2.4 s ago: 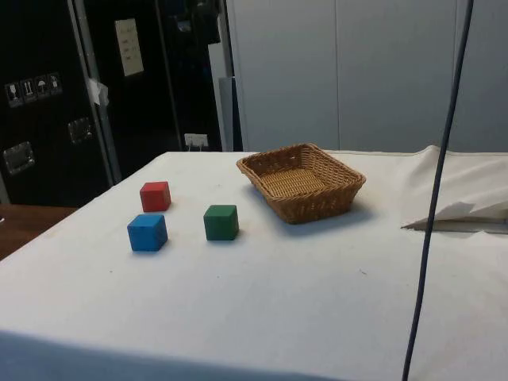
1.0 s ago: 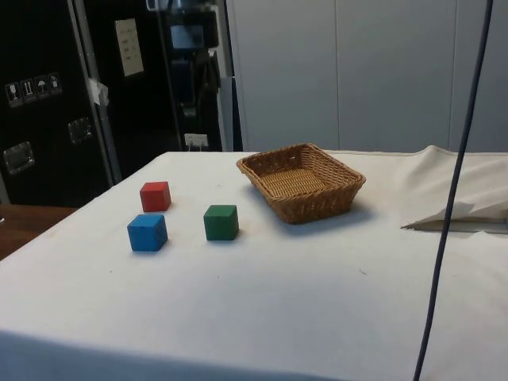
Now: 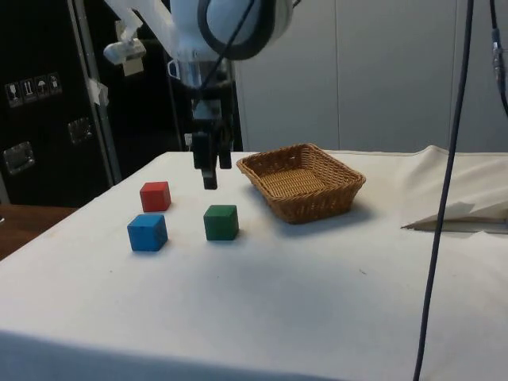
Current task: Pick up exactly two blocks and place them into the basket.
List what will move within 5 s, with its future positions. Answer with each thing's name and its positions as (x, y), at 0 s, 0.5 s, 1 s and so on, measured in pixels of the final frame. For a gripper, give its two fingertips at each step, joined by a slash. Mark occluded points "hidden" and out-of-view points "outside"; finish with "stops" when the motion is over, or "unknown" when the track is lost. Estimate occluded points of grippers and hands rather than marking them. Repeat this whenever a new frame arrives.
green block: (221, 222) (221, 222) (221, 222) (221, 222) (221, 222) (235, 197) (249, 171) (264, 151) (286, 154) (308, 164) (314, 174)
robot gripper: (210, 188)/(225, 167) (215, 214)/(230, 190) (217, 226)/(233, 202) (215, 235)/(229, 211) (216, 233)/(227, 214) (231, 204)/(241, 189) (245, 176)/(254, 163) (261, 155)/(269, 144) (285, 159)/(290, 147) (307, 170)/(311, 158) (313, 181)/(316, 167)

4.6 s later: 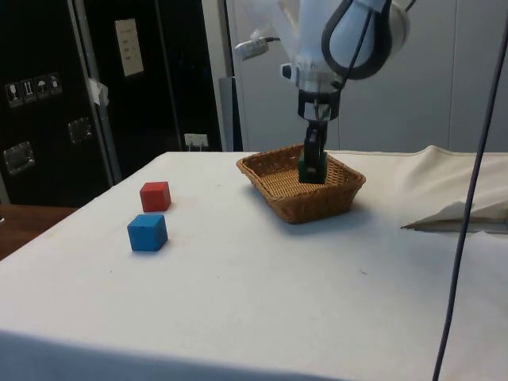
green block: (313, 167) (314, 175) (314, 183) stops
robot gripper: (311, 174)/(314, 161) (314, 183)/(317, 169) (312, 190)/(317, 173) (310, 181)/(317, 162) (301, 166)/(309, 150) (280, 157)/(289, 141) (249, 155)/(260, 139) (216, 162)/(230, 144) (182, 173)/(199, 153) (156, 191)/(175, 170) (133, 214)/(156, 190)

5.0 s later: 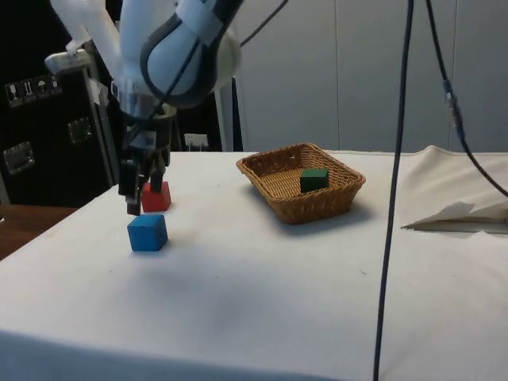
blue block: (148, 233) (148, 233) (148, 233) (148, 233) (148, 224) (155, 201) (171, 174) (189, 154) (211, 144) (234, 138) (258, 135)
robot gripper: (133, 214)/(156, 190) (133, 227)/(156, 203) (133, 240)/(156, 216) (136, 242)/(154, 221) (139, 234)/(154, 214) (147, 210)/(161, 193) (164, 182)/(177, 166) (183, 162)/(195, 147) (206, 152)/(216, 137) (230, 146)/(239, 132) (255, 142)/(262, 128)

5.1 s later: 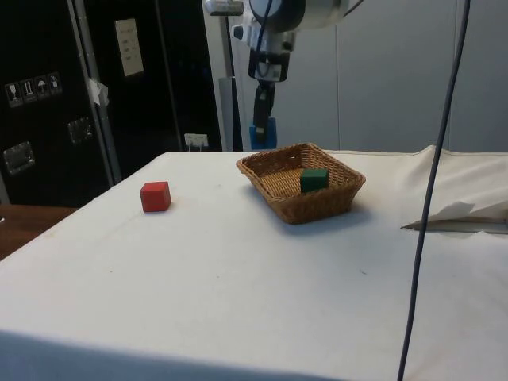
blue block: (263, 134) (283, 142) (289, 158) (290, 163) (289, 162) (290, 164) (292, 171) stops
robot gripper: (260, 141)/(267, 127) (280, 149)/(286, 136) (286, 166)/(291, 151) (287, 170)/(291, 156) (286, 169)/(291, 155) (285, 168)/(290, 153) (284, 167)/(289, 150) (278, 158)/(284, 142) (267, 147)/(276, 134) (249, 151)/(260, 139) (229, 160)/(241, 146)

